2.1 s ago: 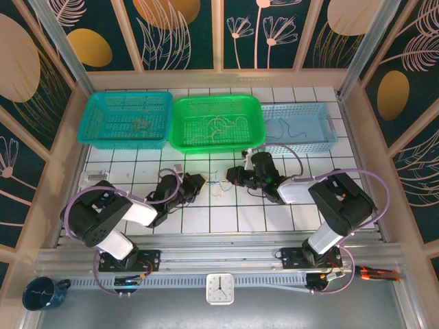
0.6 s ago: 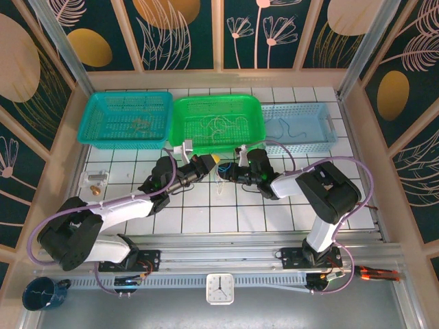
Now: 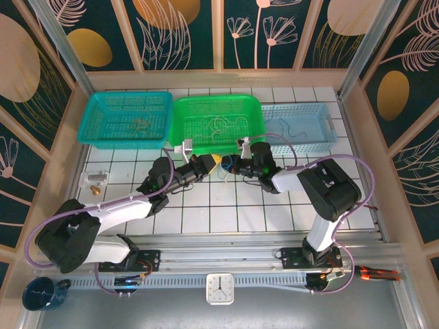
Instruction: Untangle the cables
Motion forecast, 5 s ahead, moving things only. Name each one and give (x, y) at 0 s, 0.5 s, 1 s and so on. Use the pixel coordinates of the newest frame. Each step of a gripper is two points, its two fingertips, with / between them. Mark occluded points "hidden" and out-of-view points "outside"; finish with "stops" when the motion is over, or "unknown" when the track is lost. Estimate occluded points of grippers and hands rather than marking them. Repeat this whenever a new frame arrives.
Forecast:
blue cable: (225, 166) (205, 138) (190, 116) (196, 123) (209, 140) (211, 138) (211, 138) (225, 129) (238, 119) (252, 110) (264, 119)
white cable: (223, 175) (225, 180) (219, 187) (216, 190) stops
robot's left gripper: (220, 158)/(220, 158) (202, 135)/(202, 135) (177, 101)/(177, 101) (183, 109)/(183, 109) (201, 127)/(201, 127) (205, 128)/(205, 128) (206, 128)/(206, 128) (206, 128)/(206, 128) (205, 128)/(205, 128) (203, 134)/(209, 133) (198, 137)/(208, 137)
robot's right gripper: (220, 161)/(221, 162) (227, 170)/(227, 170) (231, 178)/(234, 180) (227, 159)/(236, 161) (223, 132)/(233, 134) (218, 128)/(224, 131) (215, 132)/(215, 132) (214, 134)/(218, 137) (220, 129)/(220, 129) (262, 99)/(262, 99) (292, 101)/(293, 101)

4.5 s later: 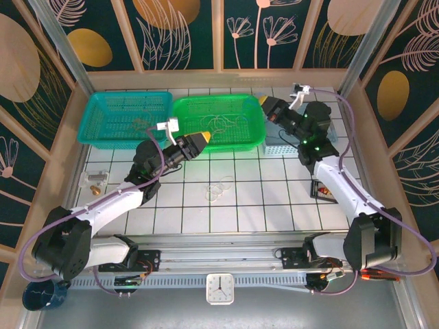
blue cable: (252, 110) (264, 119) (276, 127) stops
white cable: (217, 190) (217, 190) (217, 190) (216, 190) (216, 191) (217, 192) (217, 169) (218, 164) (217, 157) (214, 149) (213, 144)
robot's left gripper: (203, 134)/(209, 133) (198, 137)/(208, 137) (197, 146)/(209, 146) (197, 162)/(213, 161) (190, 166)/(208, 164) (189, 164)/(207, 162) (189, 168)/(206, 166) (195, 168)/(207, 167) (199, 170)/(208, 170) (202, 166)/(209, 167) (206, 159)/(210, 160)
robot's right gripper: (261, 99)/(261, 99) (292, 101)/(292, 101) (290, 111)/(297, 117) (253, 124)/(262, 128) (228, 172)/(239, 173) (230, 180)/(234, 181) (228, 155)/(228, 155) (230, 151)/(230, 151) (233, 140)/(233, 141) (229, 135)/(229, 135) (227, 132)/(227, 132)

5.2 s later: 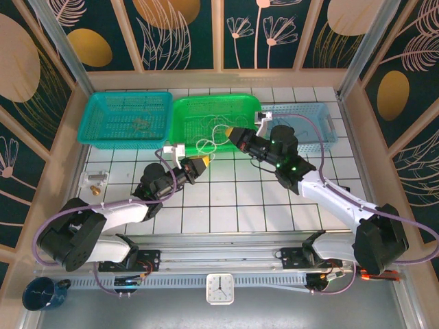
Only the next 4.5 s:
white cable: (213, 143) (223, 138) (221, 133) (212, 127) (207, 126) stops
robot's left gripper: (208, 158)/(208, 158) (200, 163)/(200, 163) (185, 140)/(185, 140) (190, 115)/(190, 115) (181, 117)/(202, 116) (170, 115)/(192, 114) (125, 145)/(151, 141) (113, 162)/(139, 155) (117, 153)/(142, 150) (116, 150)/(141, 146)
robot's right gripper: (227, 132)/(227, 132) (261, 113)/(261, 113) (257, 106)/(257, 106) (241, 103)/(244, 106) (239, 102)/(251, 109) (255, 110)/(275, 117) (289, 137)/(313, 146) (295, 150)/(320, 156) (306, 149)/(329, 155) (300, 146)/(324, 151)

